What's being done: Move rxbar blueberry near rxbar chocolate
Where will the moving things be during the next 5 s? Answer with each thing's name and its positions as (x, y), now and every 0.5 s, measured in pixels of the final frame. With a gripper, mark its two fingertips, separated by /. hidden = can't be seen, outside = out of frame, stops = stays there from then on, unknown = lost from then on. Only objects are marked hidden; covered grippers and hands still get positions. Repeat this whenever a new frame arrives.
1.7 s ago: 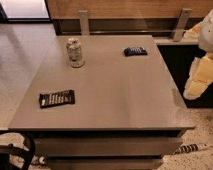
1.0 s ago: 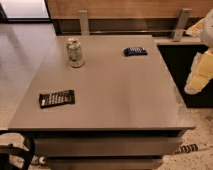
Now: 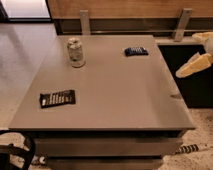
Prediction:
robot gripper: (177, 75)/(193, 36) (170, 66)/(188, 31) (163, 57)/(182, 26) (153, 50)/(173, 24) (143, 52)/(159, 30) (136, 56)/(150, 36) (133, 58)/(147, 40) (131, 60)/(145, 43) (131, 58)/(145, 43) (133, 52)/(141, 44) (134, 50)/(139, 44)

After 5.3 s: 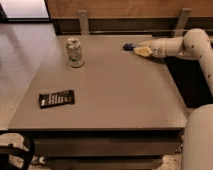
blue rxbar blueberry bar: (134, 48) (136, 45) (138, 43) (141, 41) (138, 48) (127, 61) (110, 78) (101, 83) (101, 83) (100, 81) (101, 86)
robot gripper: (134, 50)/(139, 44) (137, 48)/(141, 41) (140, 46)/(143, 37) (144, 44)/(147, 35) (141, 53)/(143, 41) (130, 66)/(131, 53) (112, 82)/(112, 69) (105, 87)/(104, 74) (104, 87)/(103, 74) (103, 85)/(102, 73) (106, 90)/(104, 65)

